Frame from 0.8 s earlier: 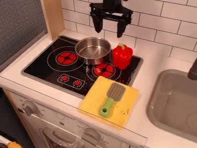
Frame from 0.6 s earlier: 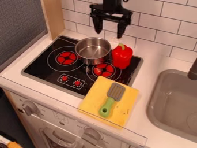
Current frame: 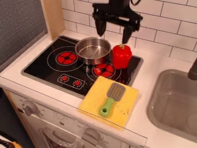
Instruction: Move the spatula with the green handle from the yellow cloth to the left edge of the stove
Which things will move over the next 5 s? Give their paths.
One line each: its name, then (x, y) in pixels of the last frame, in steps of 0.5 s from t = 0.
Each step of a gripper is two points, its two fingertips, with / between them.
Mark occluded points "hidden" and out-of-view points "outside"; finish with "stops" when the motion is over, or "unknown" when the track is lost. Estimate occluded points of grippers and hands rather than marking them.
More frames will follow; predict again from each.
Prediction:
spatula with green handle: (112, 99) (112, 99) (112, 99) (114, 98) (117, 98) (118, 101) (119, 105) (119, 106) (119, 106) (117, 102) (115, 89)
yellow cloth: (109, 102) (109, 102) (109, 102) (109, 102) (110, 102) (110, 102) (110, 102) (110, 102) (110, 102) (111, 103) (114, 104)
black robot gripper: (100, 36)/(124, 44) (103, 75)/(127, 86) (104, 99)/(126, 111) (109, 99)/(121, 107) (114, 99)/(122, 104) (106, 101)/(118, 107) (99, 103)/(114, 111) (97, 104)/(120, 118) (102, 108)/(124, 122) (105, 108)/(118, 117) (106, 96)/(117, 103)

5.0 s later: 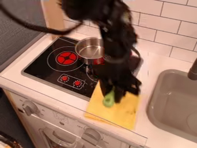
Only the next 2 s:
spatula with green handle: (115, 89) (82, 69) (57, 58) (46, 53) (45, 51)
black robot gripper: (106, 96)/(117, 103) (73, 75)/(84, 80) (49, 63)/(59, 67) (37, 58)/(47, 61) (33, 54)/(48, 58)

